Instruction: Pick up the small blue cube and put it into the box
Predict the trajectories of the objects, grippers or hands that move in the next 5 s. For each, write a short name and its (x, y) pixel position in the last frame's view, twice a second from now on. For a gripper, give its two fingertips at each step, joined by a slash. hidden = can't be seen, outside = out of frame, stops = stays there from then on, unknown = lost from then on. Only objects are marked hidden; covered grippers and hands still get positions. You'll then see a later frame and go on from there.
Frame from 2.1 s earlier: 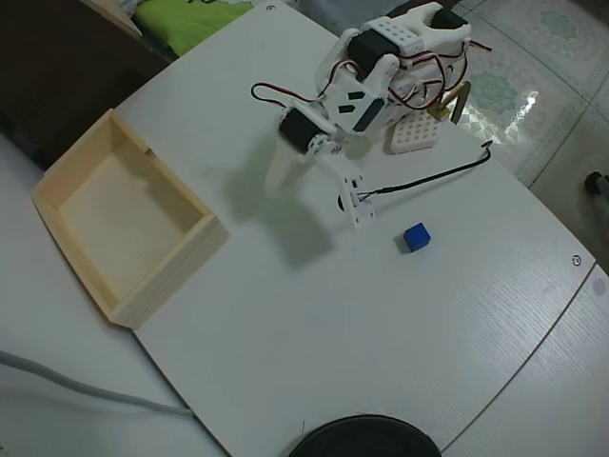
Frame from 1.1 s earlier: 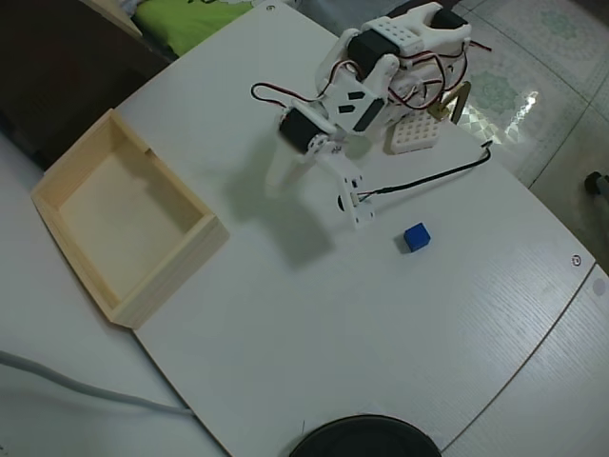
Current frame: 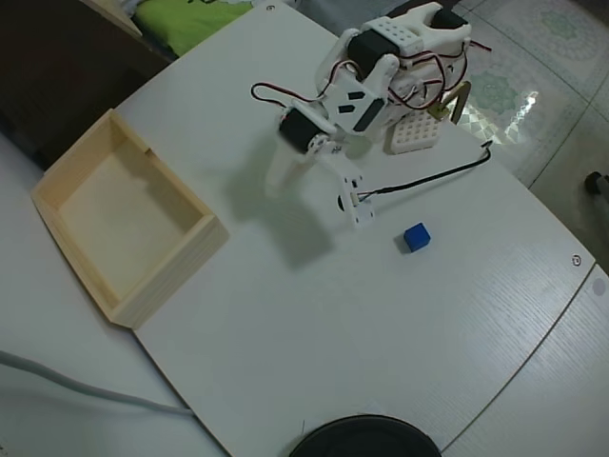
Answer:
white robot gripper: (269, 192)/(275, 194) (269, 192)/(275, 194) (269, 192)/(275, 194) (270, 193)/(276, 195) (276, 199)/(281, 201) (284, 165)/(290, 167) (288, 62)/(294, 66) (315, 16)/(321, 21) (379, 149)/(379, 147) (433, 202)/(422, 184) (450, 216)/(429, 187)

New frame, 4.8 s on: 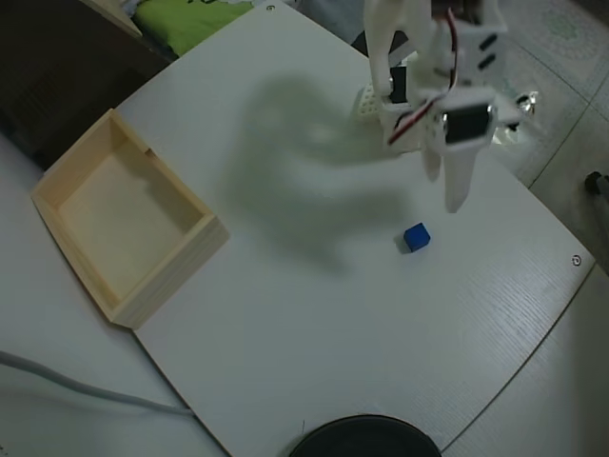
small blue cube: (417, 237) (417, 237) (417, 237) (417, 237) (417, 237) (417, 237) (415, 237) (409, 231) (407, 228) (403, 237) (362, 262)
white robot gripper: (452, 211)/(433, 181) (446, 223)/(424, 196) (441, 235)/(415, 210) (446, 248)/(417, 222) (450, 260)/(416, 228) (445, 256)/(413, 228) (422, 245)/(410, 228) (416, 239)/(404, 224) (414, 236)/(402, 221) (410, 246)/(399, 230) (372, 278)/(362, 254)

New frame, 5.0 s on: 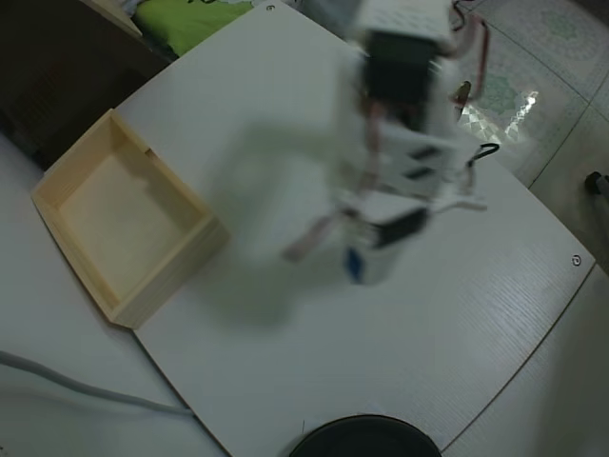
small blue cube: (360, 264) (176, 210) (87, 157) (135, 199) (190, 220) stops
white robot gripper: (369, 280)/(360, 256) (175, 222)/(183, 205) (72, 165)/(96, 156) (106, 192)/(133, 174) (69, 179)/(97, 161) (130, 143)/(148, 138) (200, 123)/(208, 126) (244, 166)/(251, 168) (257, 185)/(263, 188) (265, 189)/(270, 191) (265, 189)/(271, 191)

